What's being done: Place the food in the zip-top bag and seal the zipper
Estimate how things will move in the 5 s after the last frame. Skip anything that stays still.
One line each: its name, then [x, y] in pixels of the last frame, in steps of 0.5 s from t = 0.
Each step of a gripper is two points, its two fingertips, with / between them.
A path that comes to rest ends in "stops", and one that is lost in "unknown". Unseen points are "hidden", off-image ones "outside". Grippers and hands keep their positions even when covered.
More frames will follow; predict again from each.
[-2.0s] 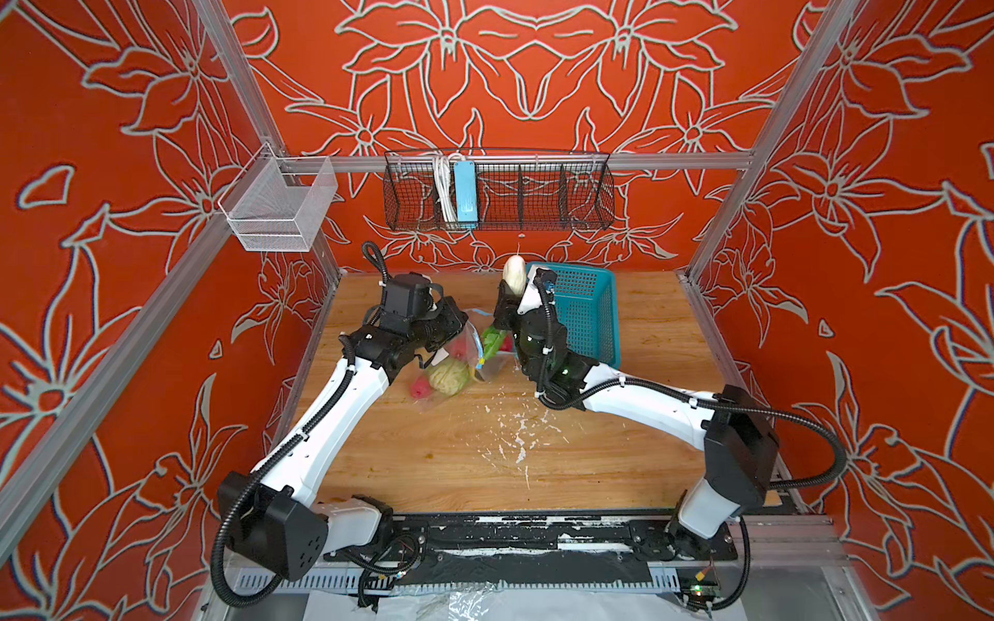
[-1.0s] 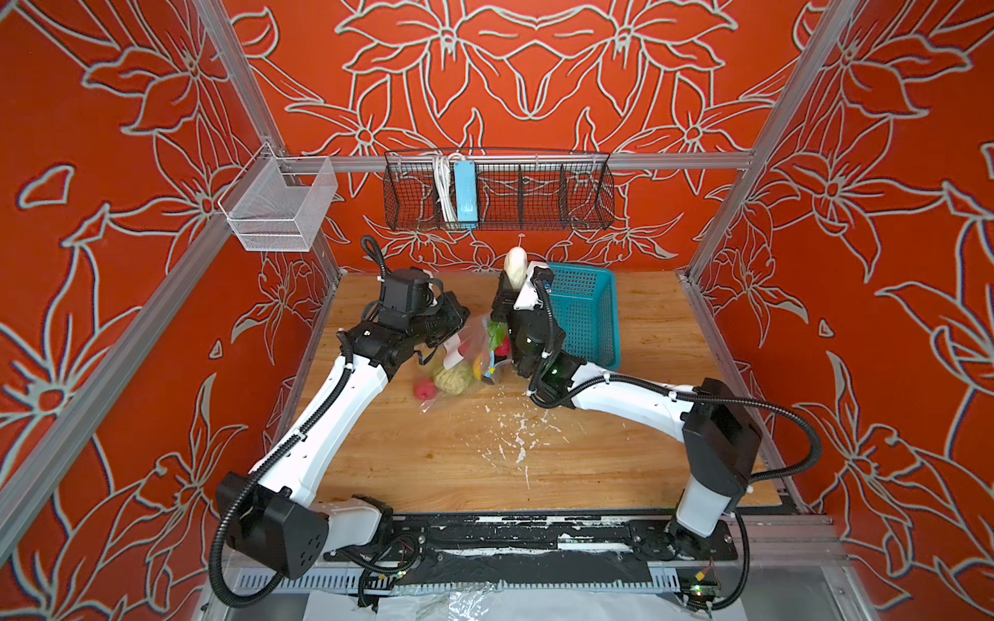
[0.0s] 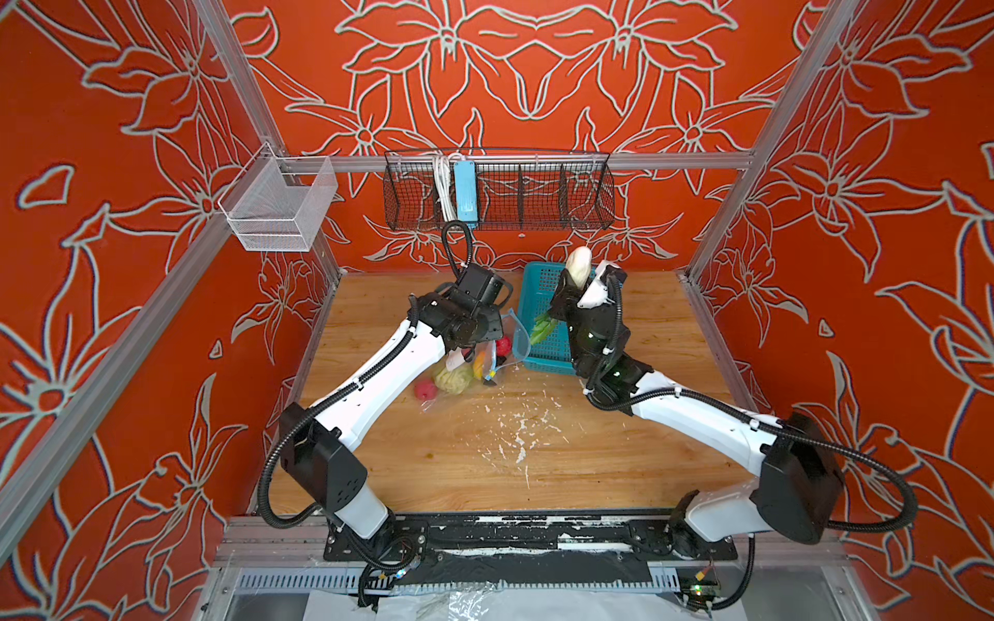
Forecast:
white radish with green leaves: [568, 287] [547, 292] [525, 297] [505, 305] [490, 320] [484, 324] [489, 322] [491, 324] [491, 324] [490, 330] [491, 337]
left gripper: [500, 329]/[495, 334] [495, 326]/[490, 330] [489, 324]/[484, 327] [483, 321]/[479, 324] [477, 318]/[473, 321] [474, 316]/[469, 319] [473, 319]/[468, 322] [472, 321]/[467, 324] [471, 321]/[467, 324] [470, 324]/[465, 327] [471, 330]/[466, 333]
right gripper: [562, 278]/[582, 287] [539, 286]/[559, 294] [517, 293]/[536, 302] [496, 304]/[514, 310] [483, 320]/[501, 320] [477, 324]/[492, 322] [481, 324]/[489, 327] [482, 321]/[487, 332] [482, 318]/[493, 338] [477, 338]/[498, 362] [473, 360]/[492, 385]

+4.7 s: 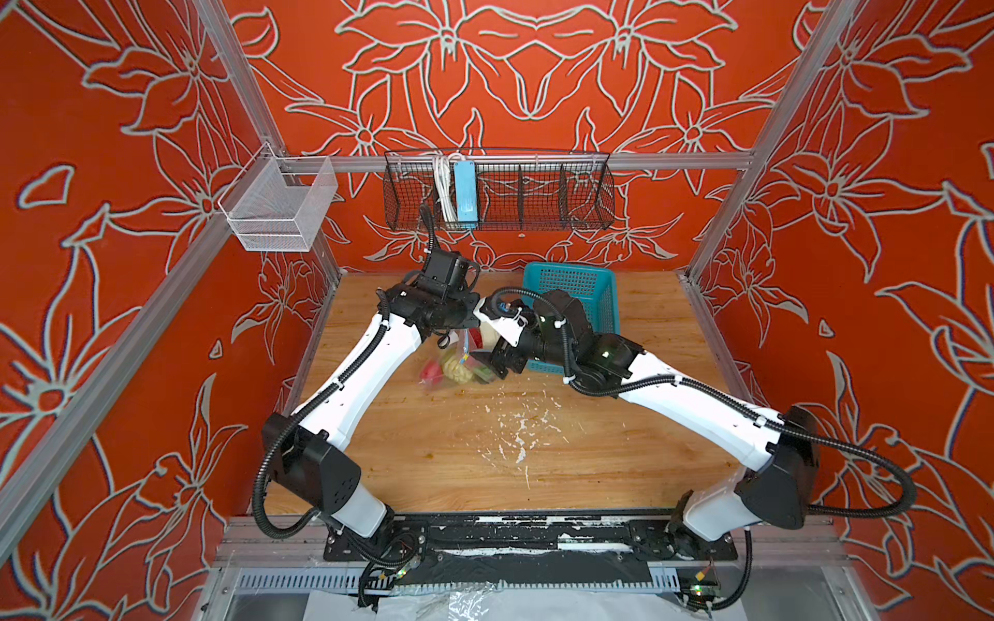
left gripper: [469, 326]/[464, 329] [472, 332]/[467, 335] [473, 334]/[469, 337] [474, 334]/[469, 337] [474, 334]/[469, 337] [475, 334]/[471, 337] [475, 334]/[471, 337] [477, 332]/[472, 335] [477, 332]/[472, 335] [478, 332]/[472, 335] [419, 290]/[427, 315]
right gripper: [474, 354]/[499, 376] [472, 363]/[488, 391] [468, 366]/[485, 385] [466, 368]/[480, 380] [466, 365]/[477, 374] [466, 363]/[477, 373] [464, 362]/[475, 371] [461, 360]/[472, 369] [463, 362]/[472, 369] [464, 362]/[471, 369] [455, 359]/[460, 365]

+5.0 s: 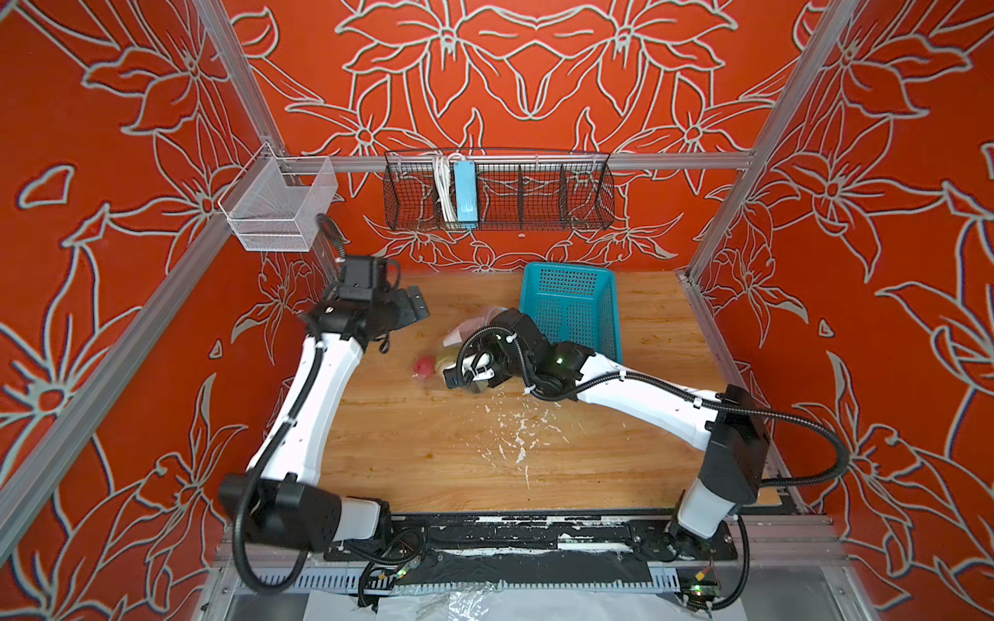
white radish with green leaves: hidden [464, 342] [488, 356] [485, 363] stops
left gripper: [419, 290]/[427, 315] [427, 320]/[426, 343] [446, 342]/[427, 377] [446, 343]/[422, 374] [447, 337]/[428, 362] [448, 331]/[435, 349] [449, 324]/[441, 335] [452, 324]/[446, 332] stops
right gripper: [455, 359]/[460, 365] [444, 321]/[447, 326] [443, 307]/[446, 312] [444, 312]/[447, 317] [447, 314]/[450, 319] [450, 316]/[453, 321] [453, 318]/[457, 323] [455, 318]/[458, 323] [458, 320]/[461, 325] [463, 321]/[466, 326] [473, 324]/[476, 329]

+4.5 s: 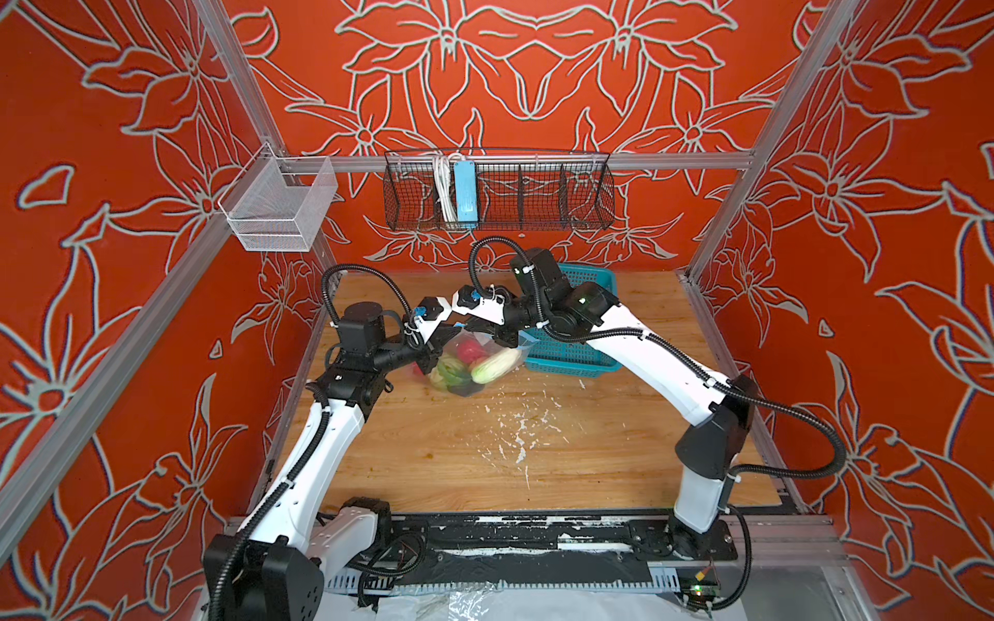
clear zip-top bag with food: [471, 357] [470, 354] [469, 350] [468, 346] [464, 340] [462, 336] [456, 334] [450, 352] [445, 377] [444, 382] [448, 368]
white radish with green leaves: [492, 368] [490, 366] [487, 365] [484, 362] [481, 356] [479, 351] [473, 346] [470, 360] [469, 381] [450, 370] [450, 359]
left gripper: [453, 324]/[449, 331] [450, 319]/[446, 325] [446, 314]/[442, 320] [441, 309]/[438, 314] [433, 301]/[432, 306] [427, 298]/[426, 302] [421, 293]/[419, 298] [411, 307]/[410, 312] [398, 328]/[398, 334] [420, 324]/[421, 330] [427, 310]/[427, 317]
right gripper: [463, 321]/[466, 326] [473, 324]/[476, 329] [483, 327]/[486, 332] [493, 330]/[497, 335] [506, 335]/[509, 340] [515, 335]/[518, 340] [517, 330]/[520, 334] [517, 335]/[520, 340] [516, 346]/[519, 350] [494, 333]/[497, 338] [488, 313]/[491, 318]

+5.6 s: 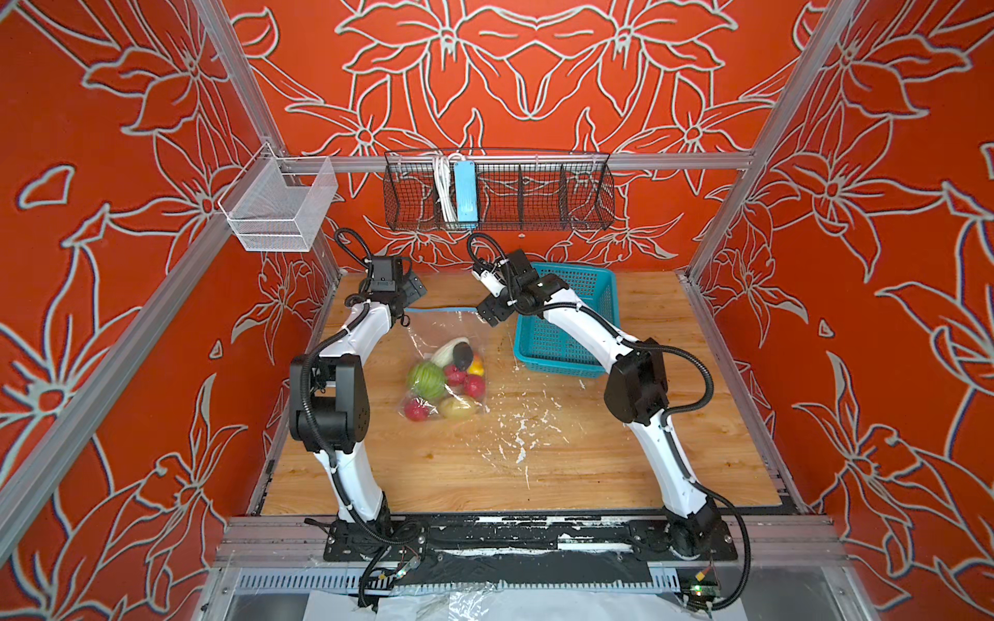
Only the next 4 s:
left gripper: [418, 279]/[424, 295] [410, 297]/[419, 318] [407, 339]/[416, 362] [405, 362]/[416, 385] [403, 370]/[414, 394] [410, 374]/[418, 399] [410, 367]/[418, 392] stops
right gripper: [478, 309]/[491, 324] [517, 320]/[530, 340] [568, 342]/[576, 365] [612, 357]/[627, 378] [627, 368]/[692, 371] [632, 369]/[697, 373] [635, 369]/[698, 377] [627, 367]/[683, 374] [626, 365]/[683, 371]

